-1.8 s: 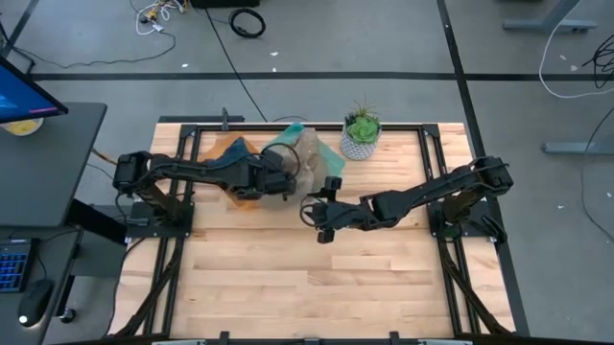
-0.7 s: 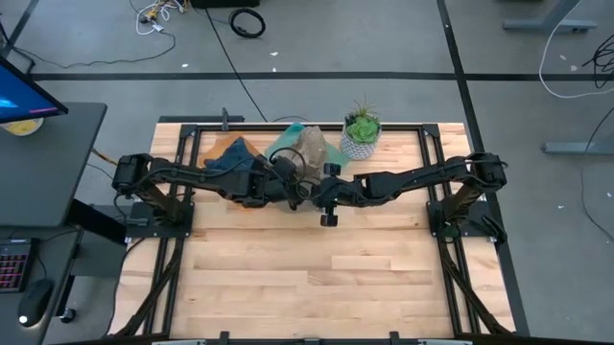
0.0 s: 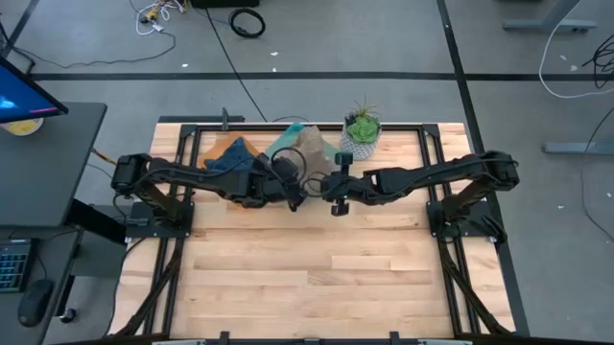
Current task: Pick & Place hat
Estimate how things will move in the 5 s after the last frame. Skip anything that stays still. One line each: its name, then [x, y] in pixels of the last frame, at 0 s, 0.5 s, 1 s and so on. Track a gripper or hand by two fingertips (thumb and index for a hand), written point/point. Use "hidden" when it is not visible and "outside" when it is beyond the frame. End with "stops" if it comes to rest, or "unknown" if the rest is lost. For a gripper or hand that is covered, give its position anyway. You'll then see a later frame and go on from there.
beige baseball cap: [302, 165] [305, 162] [307, 158] [307, 156] [306, 152] [305, 152] [304, 151] [303, 151] [305, 154] stops
robot's left gripper: [290, 166]/[297, 173] [307, 167]/[311, 180] [308, 160]/[310, 173] [308, 161]/[308, 162] [307, 151]/[307, 152] [309, 152]/[309, 153] [306, 152]/[307, 153] [311, 148]/[311, 148] [315, 151]/[315, 152] [317, 158]/[318, 159] [312, 148]/[318, 152]
robot's right gripper: [324, 179]/[324, 179] [332, 153]/[332, 153] [322, 154]/[322, 154] [323, 155]/[323, 155] [349, 159]/[352, 149] [359, 162]/[363, 153] [359, 162]/[362, 153] [358, 162]/[362, 153] [358, 162]/[362, 153] [357, 164]/[360, 155] [357, 167]/[361, 155]

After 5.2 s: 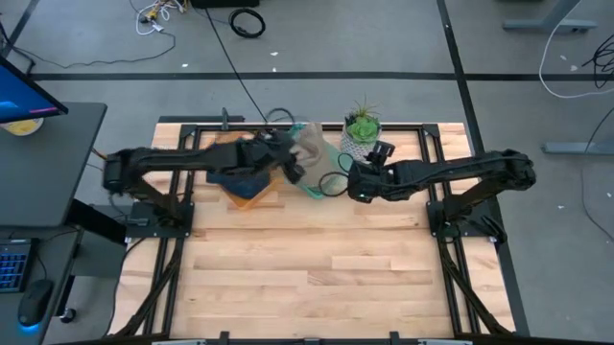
human hand: outside outside outside outside outside outside outside outside outside [4, 301]/[19, 292] [12, 303]/[32, 288]
robot's left gripper: [294, 145]/[301, 152] [251, 159]/[255, 165] [248, 177]/[250, 183] [241, 180]/[242, 186] [240, 187]/[240, 193] [242, 195]/[242, 202] [244, 201]/[243, 207] stops
robot's right gripper: [359, 168]/[364, 157] [370, 172]/[376, 161] [374, 185]/[377, 175] [383, 188]/[386, 178] [385, 190]/[387, 180] [385, 210]/[384, 198] stops

